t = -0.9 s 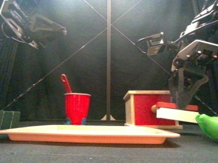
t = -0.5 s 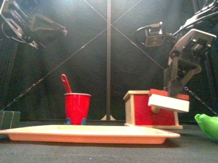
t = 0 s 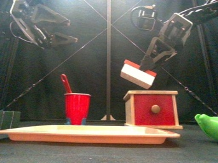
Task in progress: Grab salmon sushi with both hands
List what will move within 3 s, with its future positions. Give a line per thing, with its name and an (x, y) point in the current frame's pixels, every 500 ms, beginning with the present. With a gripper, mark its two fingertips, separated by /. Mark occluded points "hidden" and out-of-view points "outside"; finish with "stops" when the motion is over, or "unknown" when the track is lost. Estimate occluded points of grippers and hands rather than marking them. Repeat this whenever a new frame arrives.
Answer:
salmon sushi toy: (138, 75) (126, 64) (125, 62) stops
left gripper: (69, 23)/(77, 40) (94, 40)/(96, 56) (107, 46)/(106, 62) (119, 51)/(115, 66) (120, 55)/(116, 68) (121, 58)/(116, 65) (121, 58)/(116, 65)
right gripper: (143, 71)/(141, 70) (130, 61)/(130, 62) (128, 59)/(128, 60) stops

